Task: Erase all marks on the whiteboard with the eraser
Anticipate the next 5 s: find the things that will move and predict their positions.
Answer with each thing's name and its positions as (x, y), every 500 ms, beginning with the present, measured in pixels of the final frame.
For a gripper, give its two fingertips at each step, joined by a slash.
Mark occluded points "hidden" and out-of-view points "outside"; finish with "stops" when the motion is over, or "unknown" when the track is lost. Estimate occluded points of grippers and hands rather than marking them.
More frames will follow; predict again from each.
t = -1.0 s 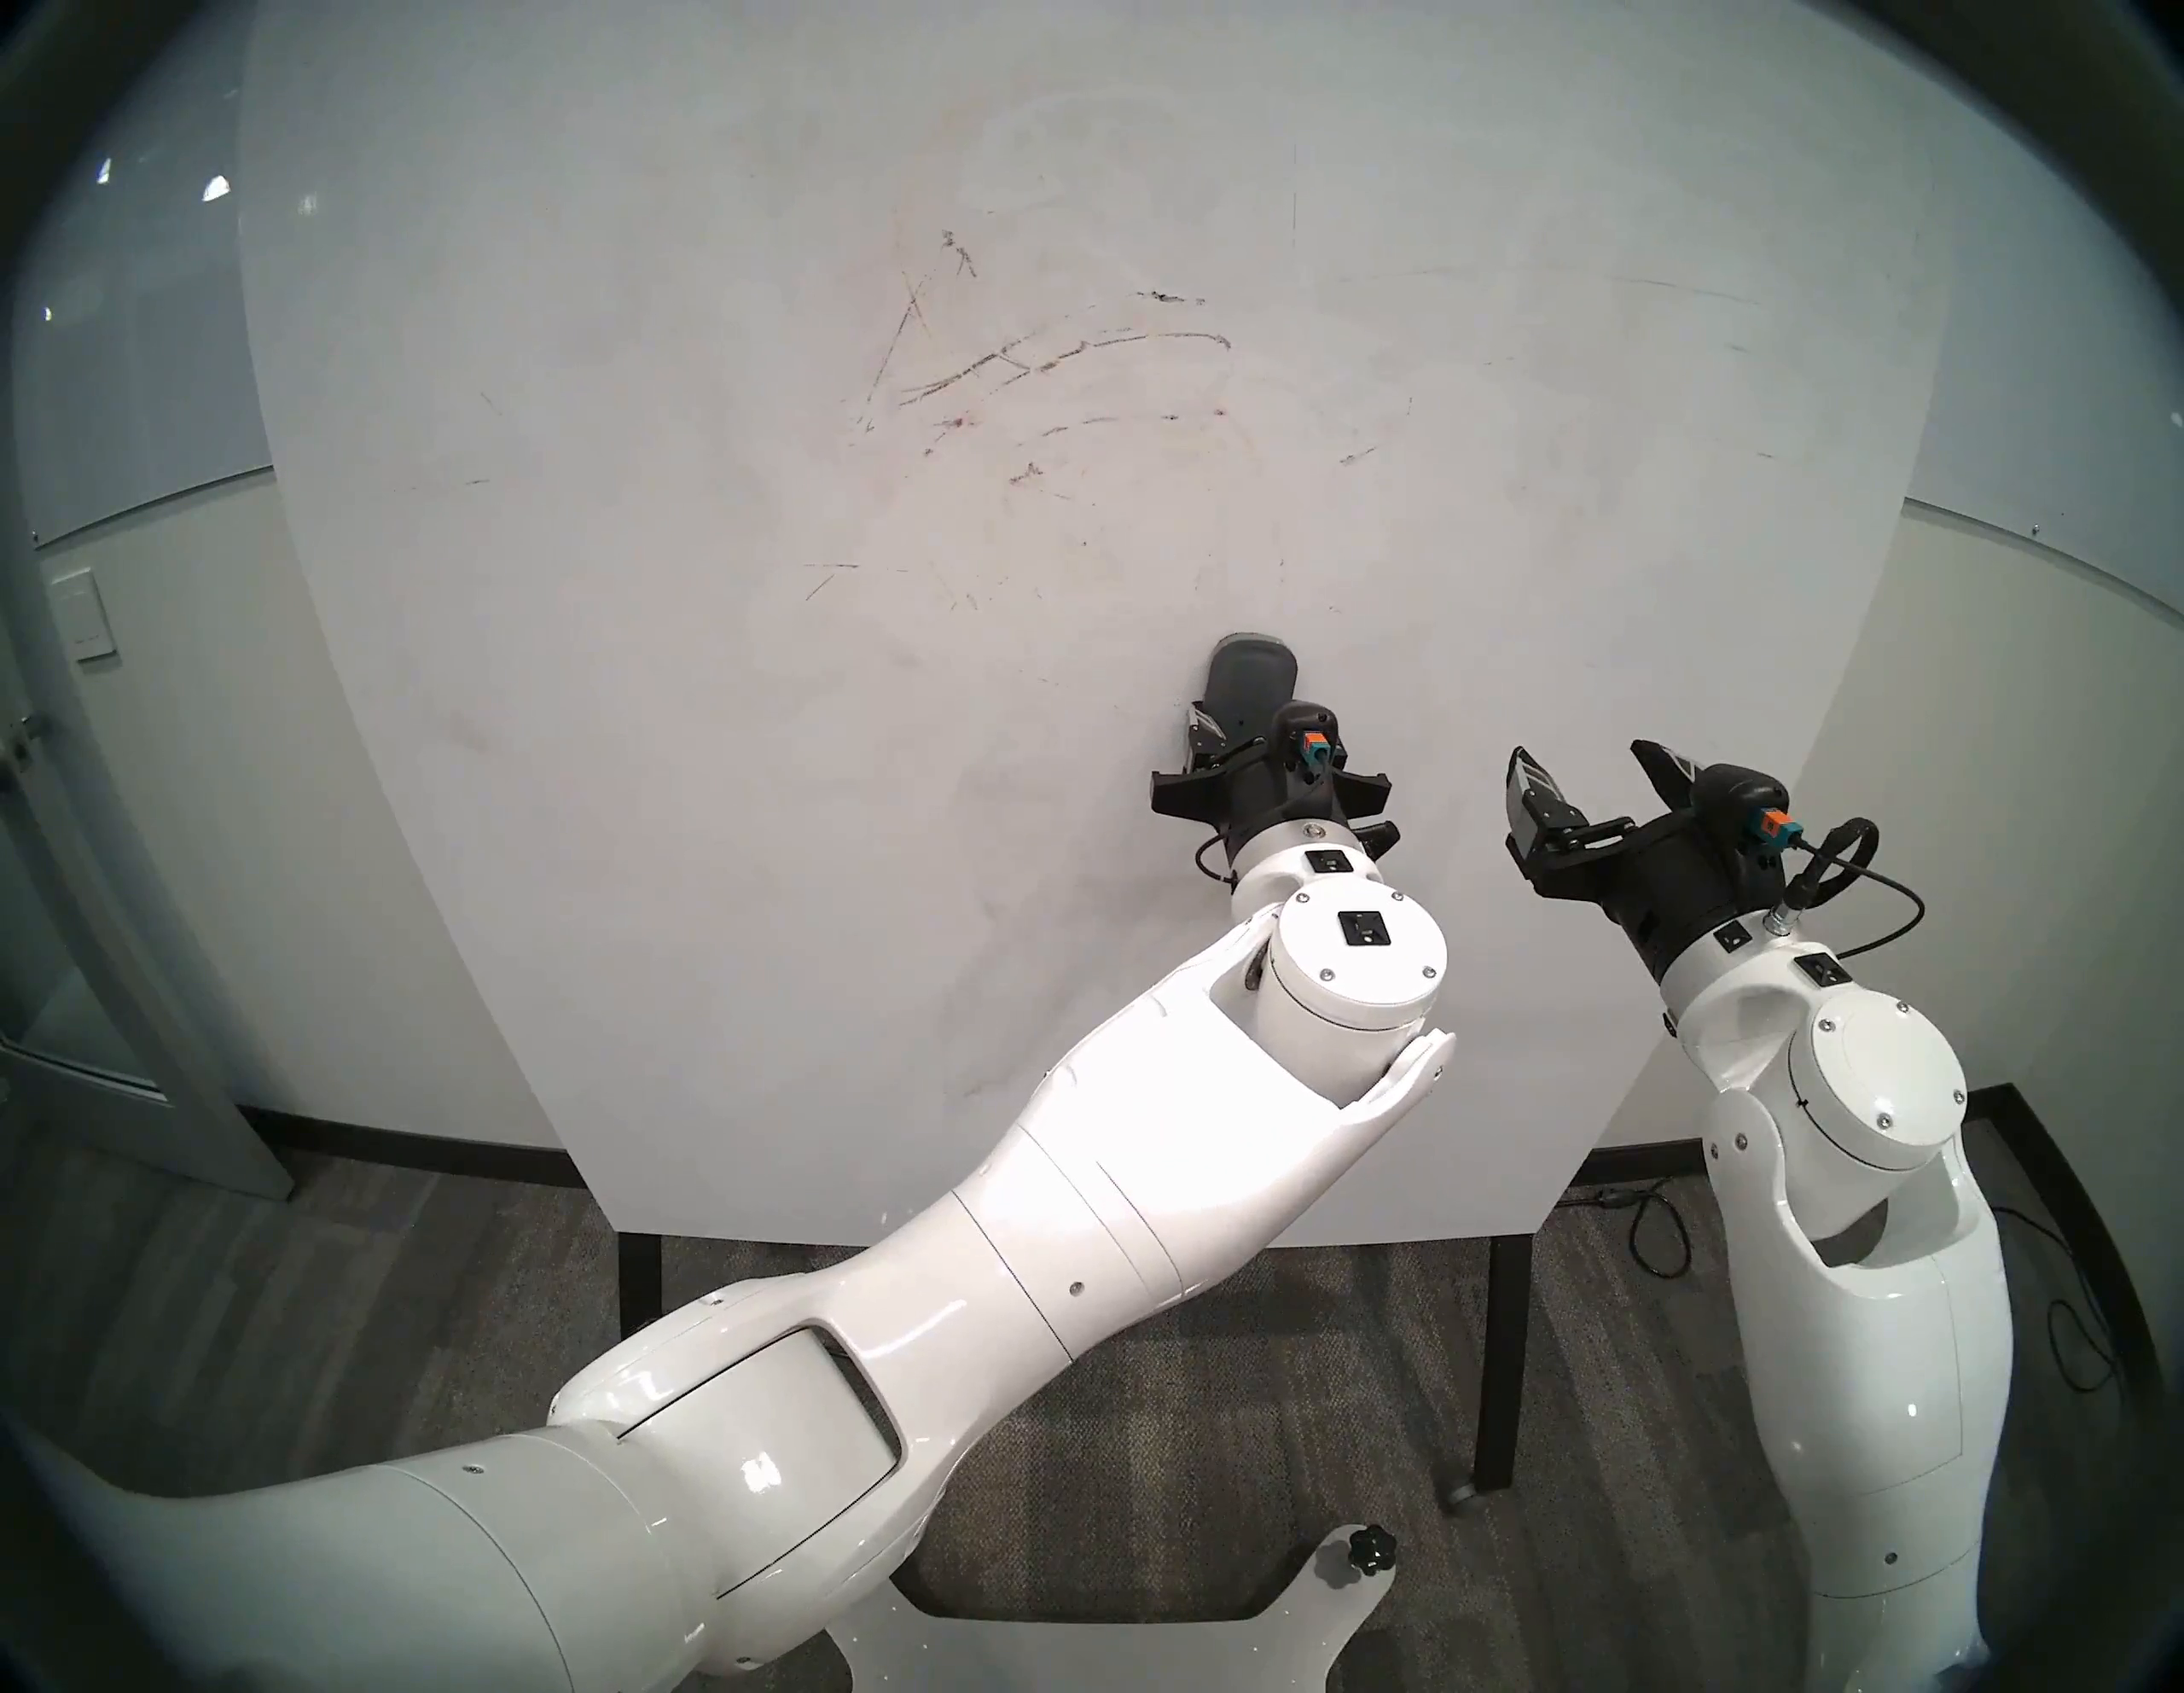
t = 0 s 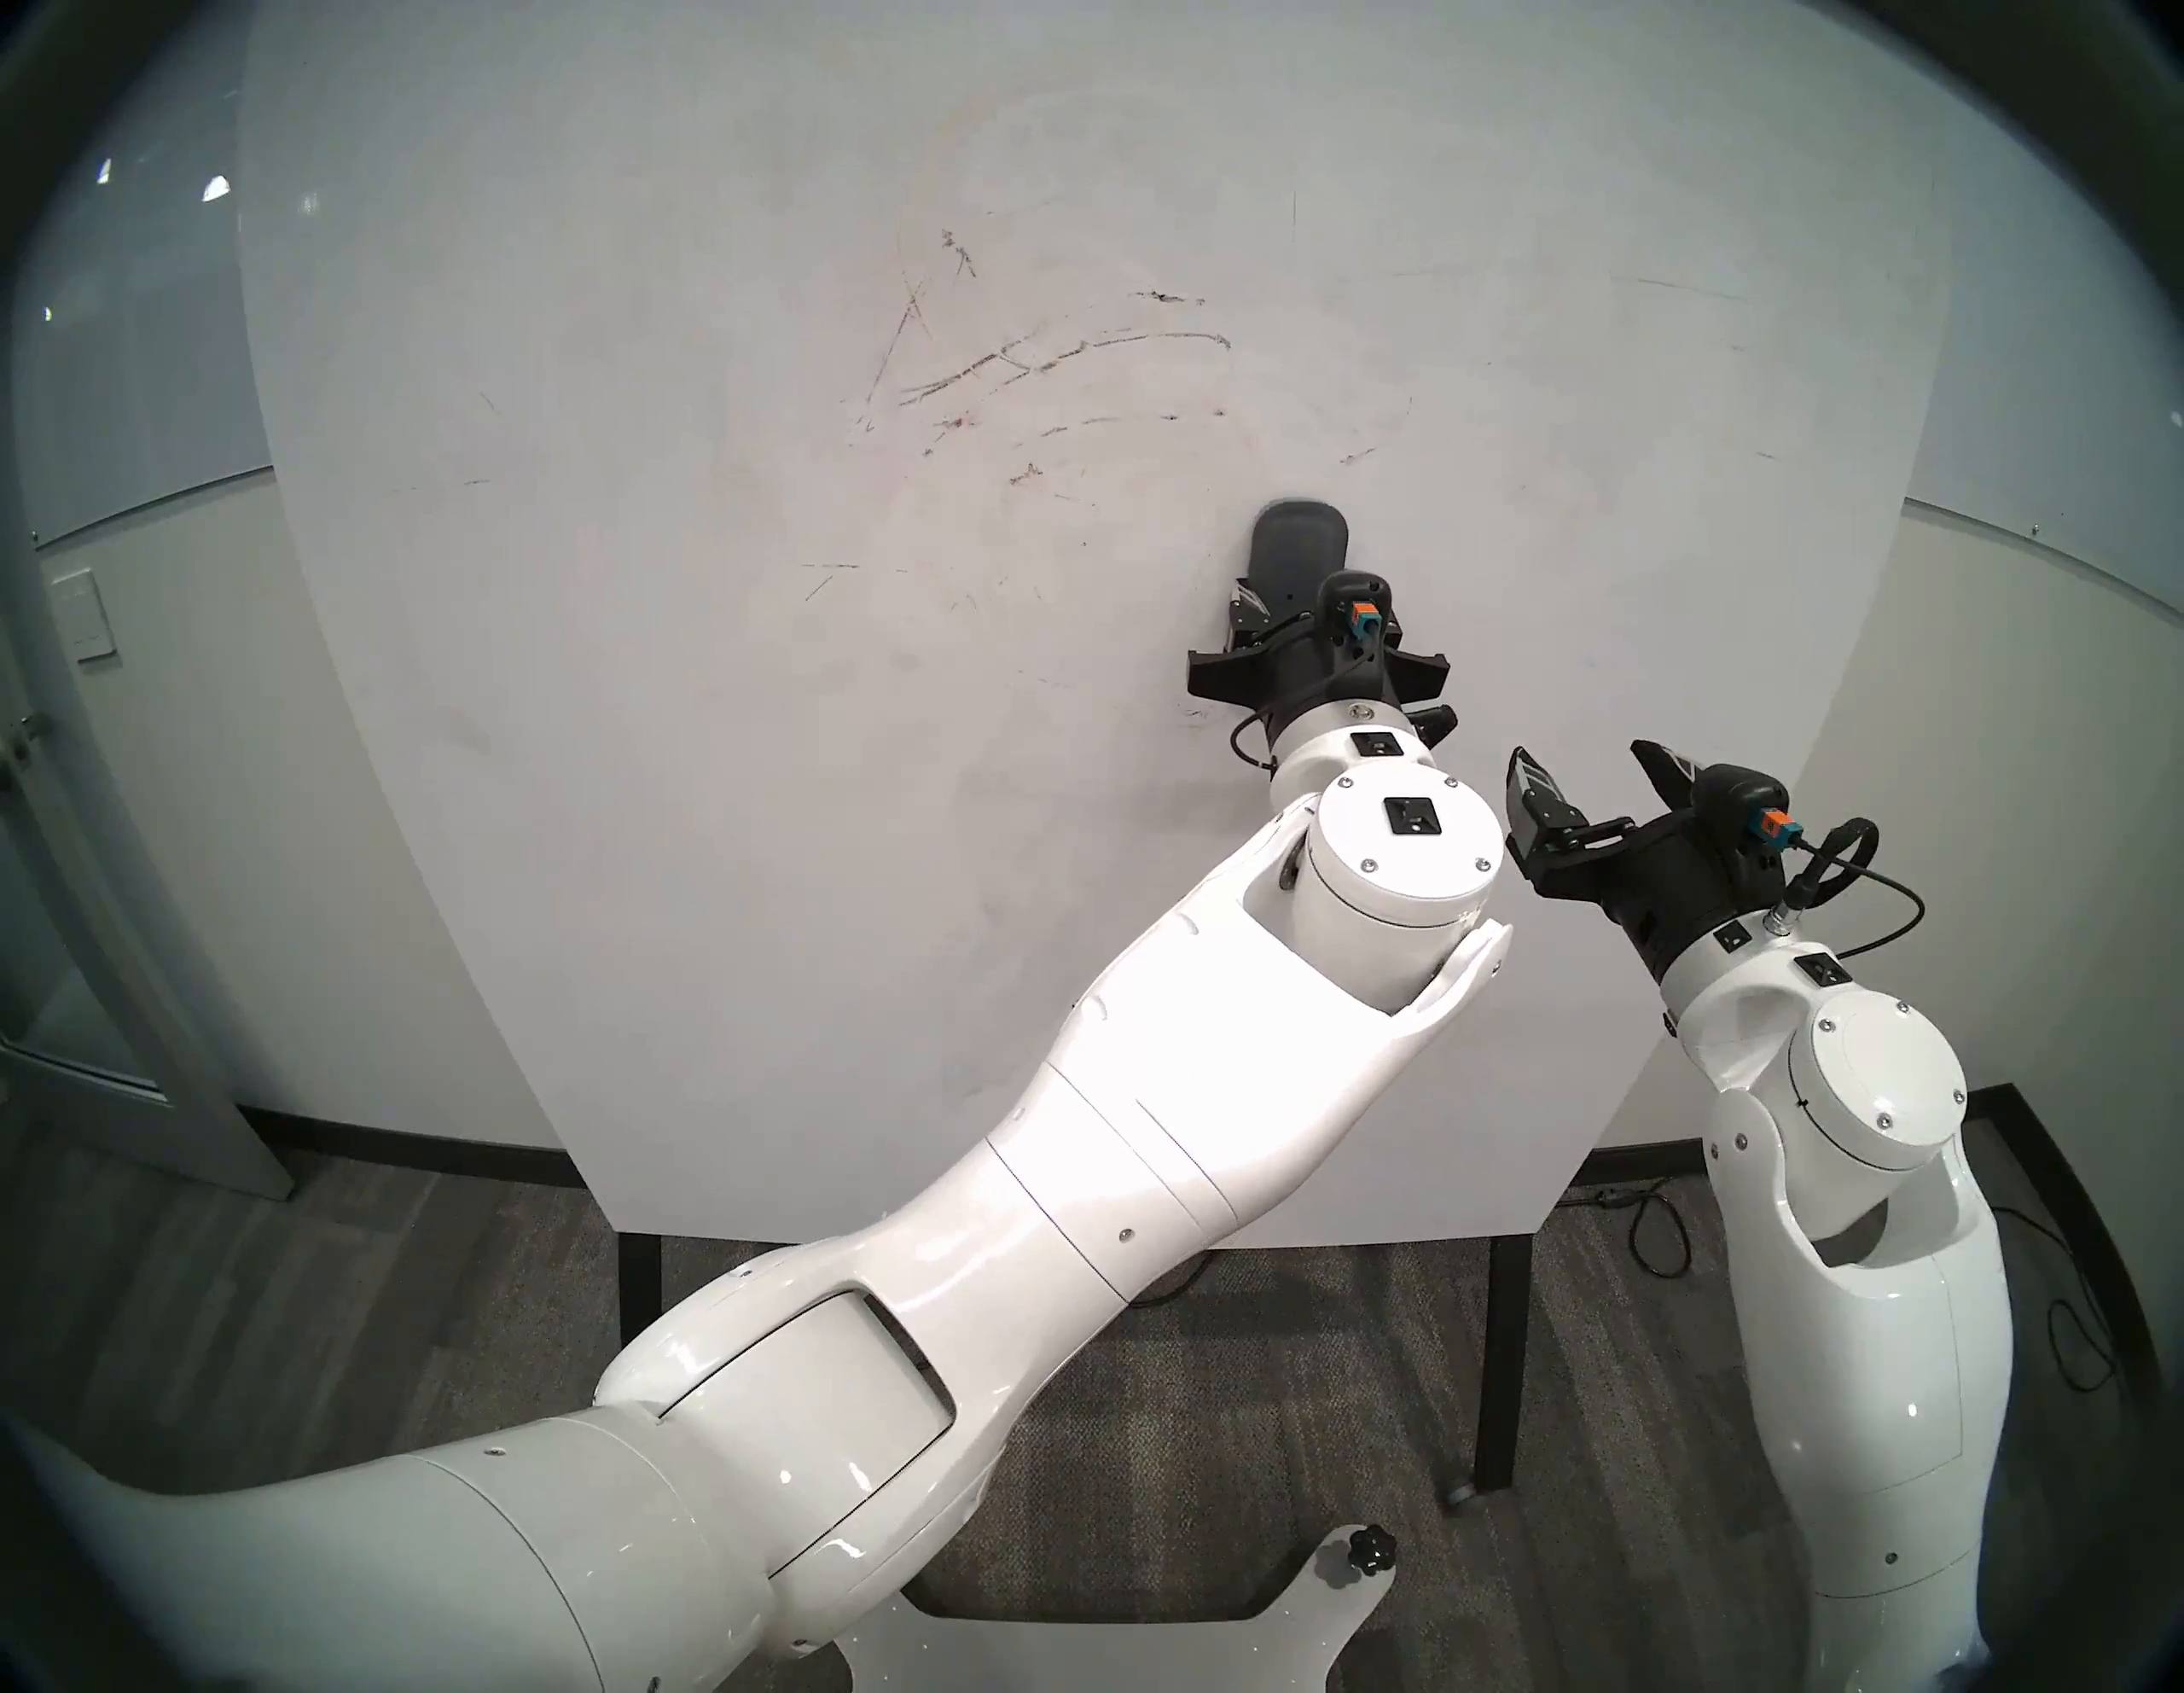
dark gray eraser: (1290, 604) (1324, 529) (1338, 461) (1341, 454) stops
robot's left gripper: (1265, 565)/(1333, 566) (1294, 494)/(1365, 495) (1304, 432)/(1378, 429) (1309, 431)/(1382, 426) (1322, 424)/(1395, 416) (1319, 427)/(1396, 415) (1302, 414)/(1423, 394) (1291, 354)/(1429, 329) (1267, 372)/(1416, 340) (1137, 478)/(1282, 450) (977, 559)/(1118, 536)

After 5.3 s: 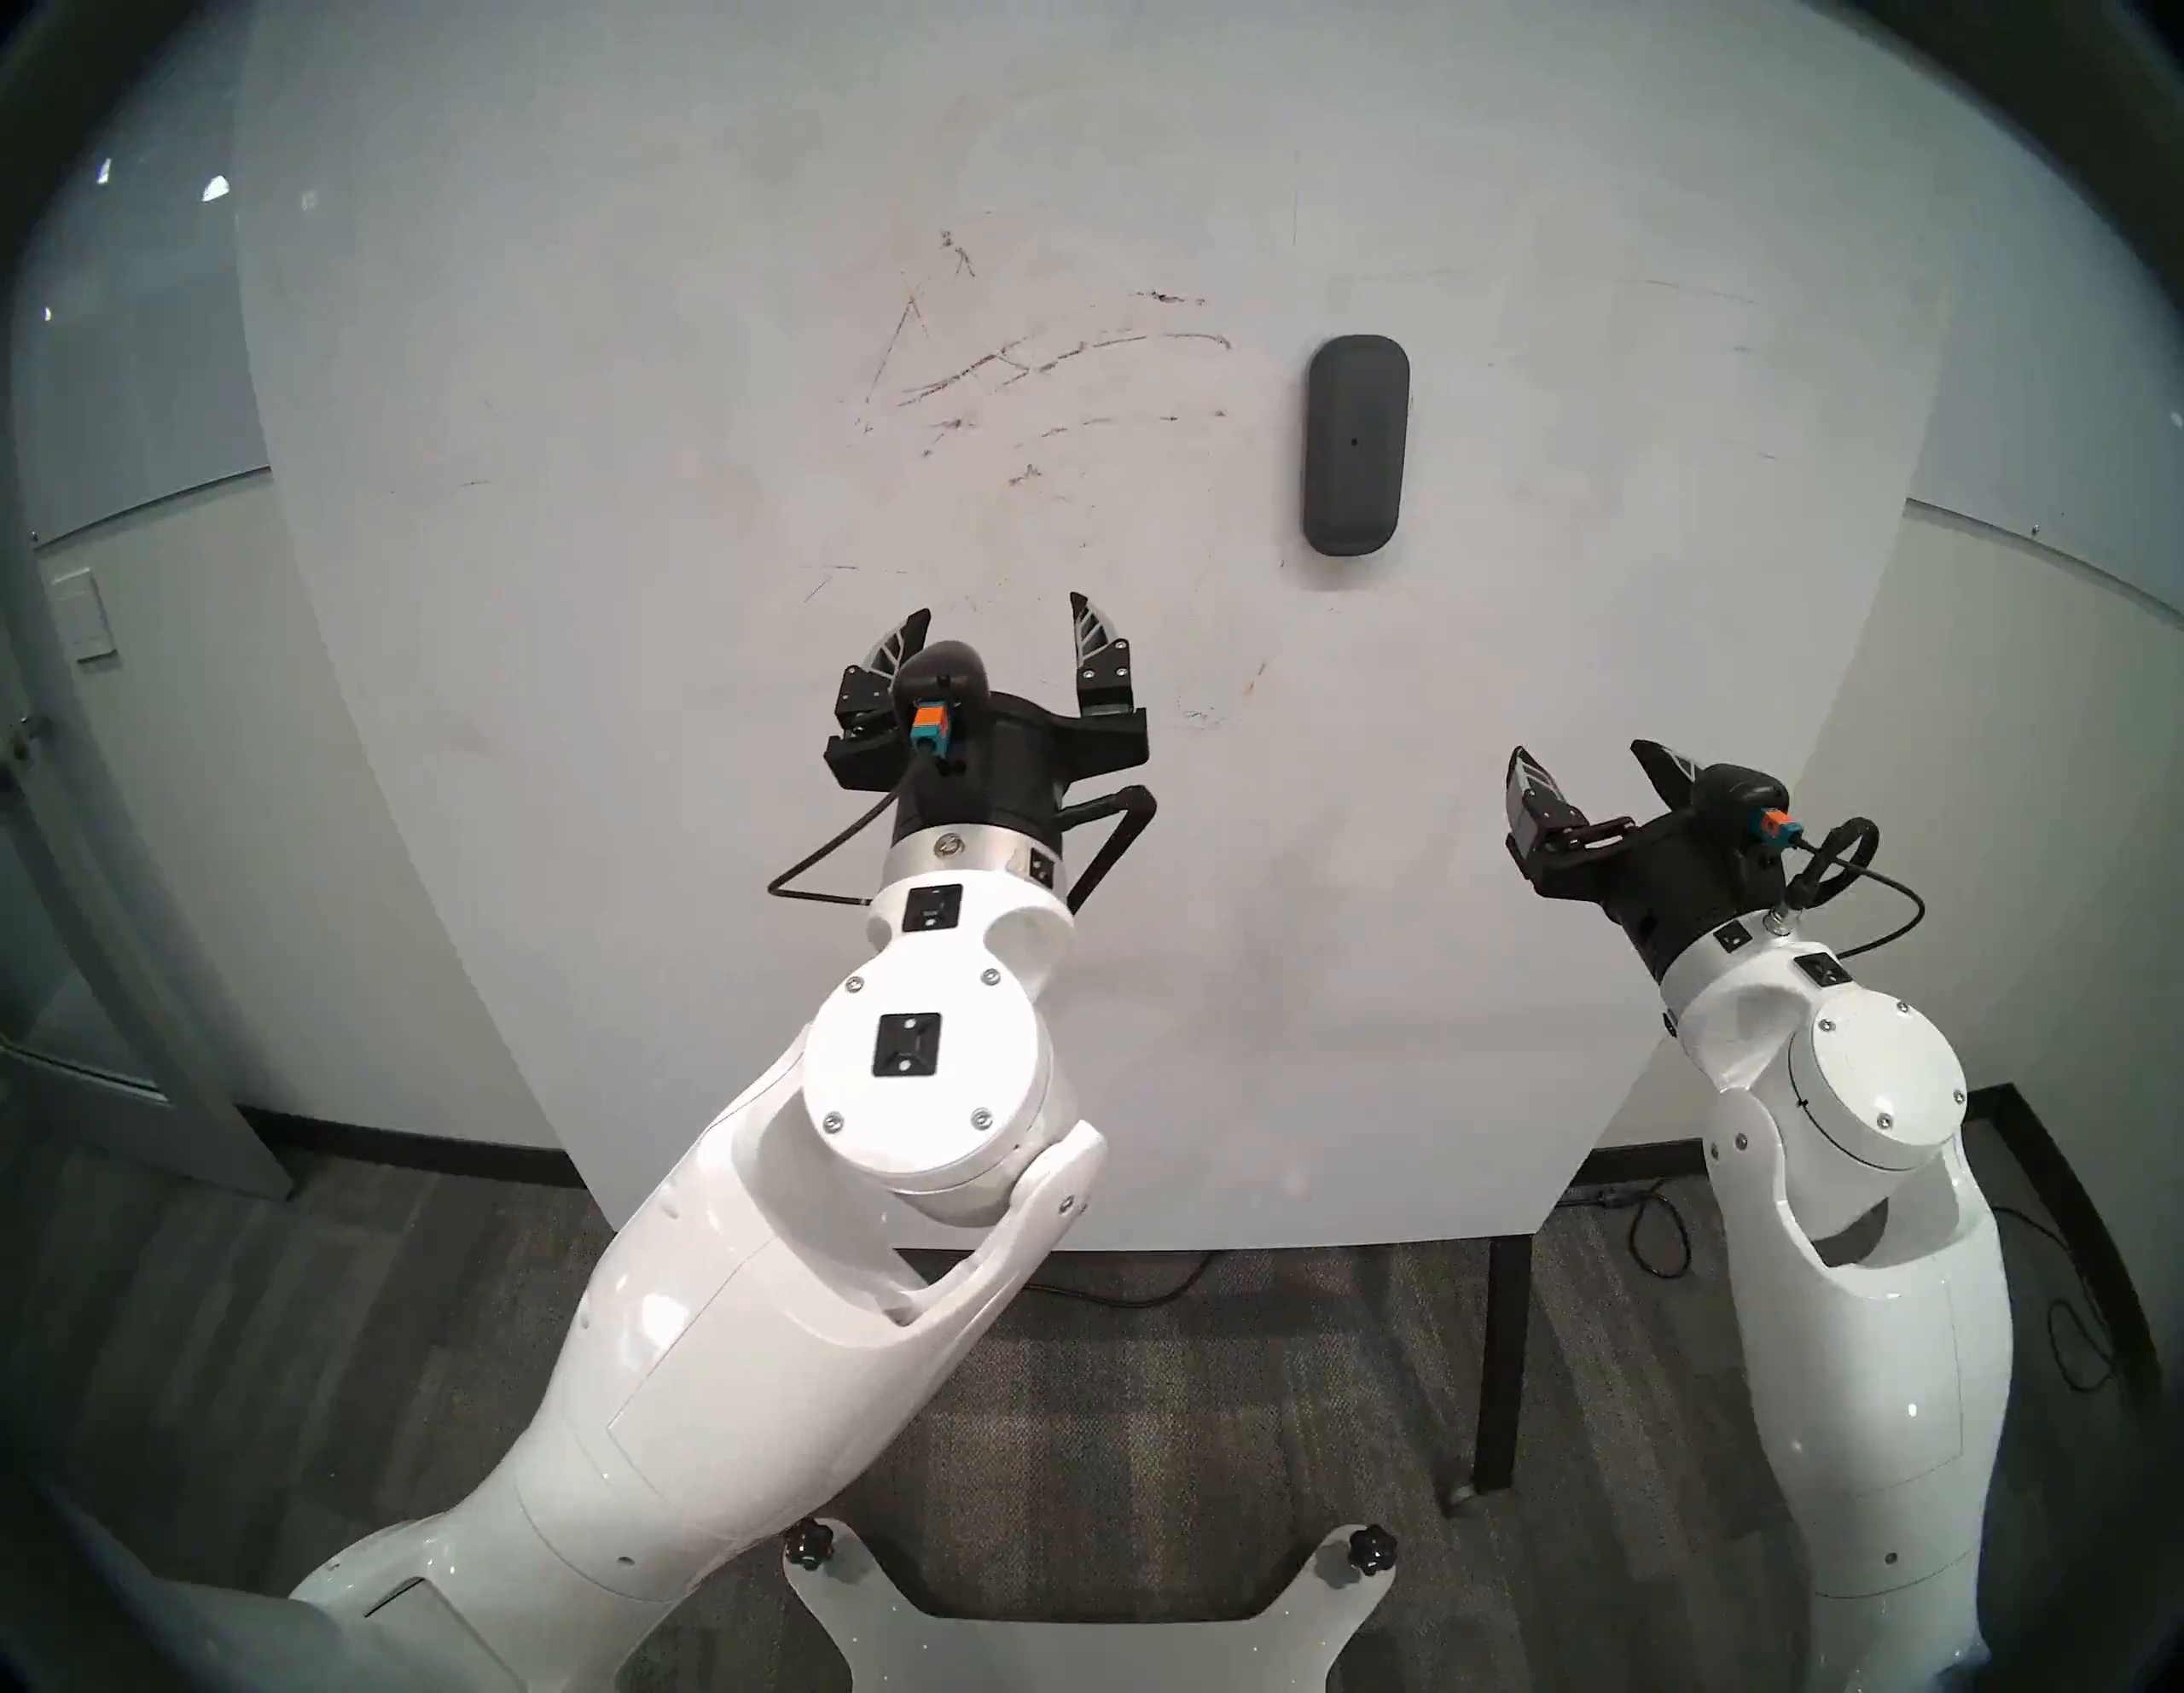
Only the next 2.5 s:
robot's left gripper: (927, 611)/(1069, 596) (823, 659)/(961, 657) (768, 721)/(897, 743) (744, 742)/(865, 786) (693, 783)/(807, 834) (686, 797)/(807, 842)

